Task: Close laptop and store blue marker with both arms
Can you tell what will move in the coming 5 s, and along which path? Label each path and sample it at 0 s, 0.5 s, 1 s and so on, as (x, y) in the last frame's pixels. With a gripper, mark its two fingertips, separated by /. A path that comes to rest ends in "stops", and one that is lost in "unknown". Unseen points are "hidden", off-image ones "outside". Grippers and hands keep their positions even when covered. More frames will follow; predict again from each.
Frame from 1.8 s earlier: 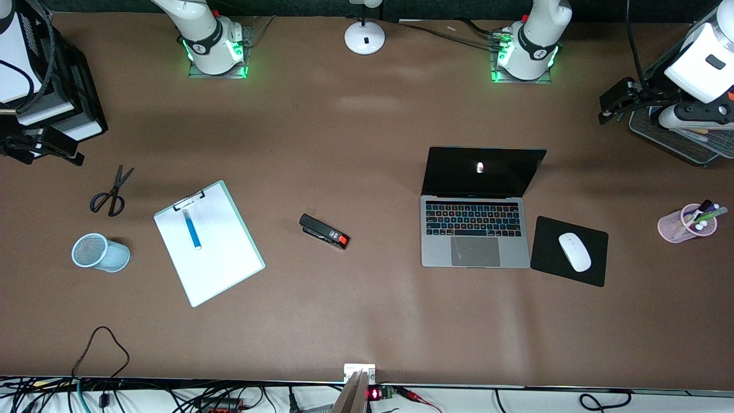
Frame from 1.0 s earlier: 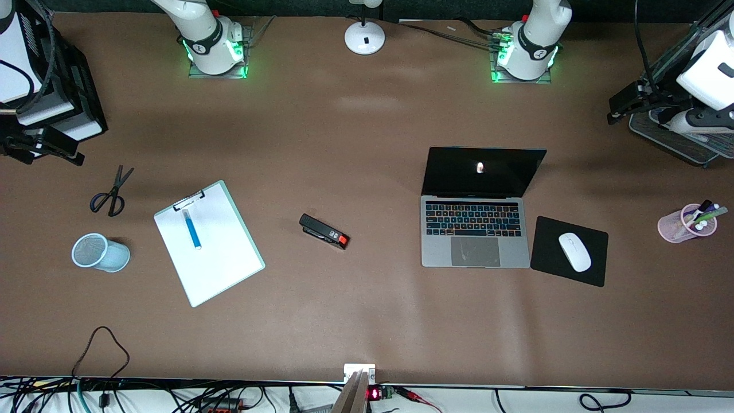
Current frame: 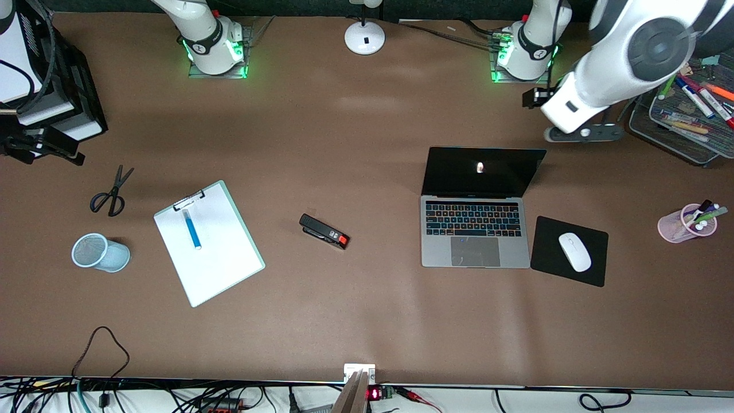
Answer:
silver laptop: (478, 206) (478, 206) (478, 206) (478, 207) (478, 210) (478, 214) (477, 219) (476, 226) stops
robot's left gripper: (530, 105)/(572, 104) (504, 106)/(542, 100) (494, 122)/(528, 116) (483, 139)/(516, 134) (479, 154)/(512, 149) (479, 164)/(511, 158) (481, 175)/(513, 169) (479, 185)/(510, 179) (477, 199)/(508, 193) (472, 212)/(502, 205) (470, 219)/(498, 212)
robot's right gripper: (34, 160)/(79, 161) (51, 169)/(95, 170) (65, 179)/(105, 180) (85, 202)/(123, 201) (113, 230)/(147, 220) (146, 246)/(178, 233) (162, 255)/(192, 242) (172, 258)/(200, 246) (180, 256)/(203, 246) (185, 254)/(202, 245) (187, 252)/(203, 244)

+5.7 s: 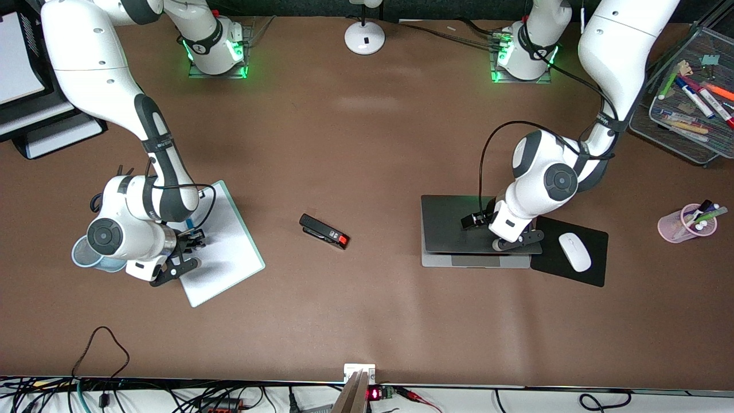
blue marker: (192, 229) (192, 229) (190, 229) (185, 230) (160, 233) (124, 236) (94, 238) (85, 240) (77, 242) (72, 239) (81, 238)
robot's left gripper: (465, 227)/(492, 220) (462, 229)/(488, 222) (462, 232)/(487, 225) (479, 236)/(507, 228) (520, 229)/(553, 219) (566, 201)/(606, 191) (604, 168)/(651, 162) (615, 143)/(665, 139) (614, 136)/(665, 132) stops
robot's right gripper: (190, 250)/(202, 244) (192, 249)/(199, 246) (192, 250)/(198, 247) (189, 254)/(194, 251) (161, 263)/(167, 260) (144, 268)/(150, 264) (118, 271)/(124, 265) (101, 257)/(105, 251) (90, 253)/(94, 246) (83, 246)/(87, 239) (95, 243)/(98, 237)

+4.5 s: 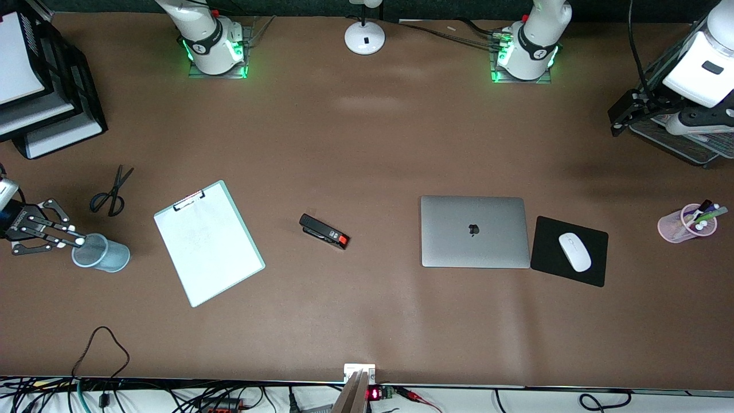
blue marker: (72, 239) (81, 238) (81, 242) (83, 245) (87, 245) (101, 257) stops
robot's right gripper: (83, 246)/(87, 239) (95, 243)/(98, 237) (93, 253)/(97, 246) (93, 250)/(97, 243) (95, 249)/(100, 241) (58, 255)/(75, 222) (33, 243)/(55, 203) (65, 236)/(90, 198) (86, 219)/(120, 195) (64, 188)/(107, 181) (50, 156)/(96, 155)

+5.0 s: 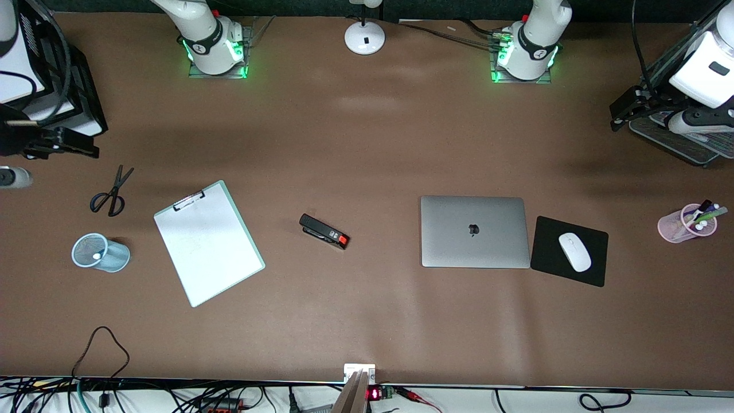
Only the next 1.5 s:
robot's right gripper: (49, 155)/(95, 154) (32, 140)/(78, 141) (27, 122)/(73, 124) (30, 124)/(76, 125)

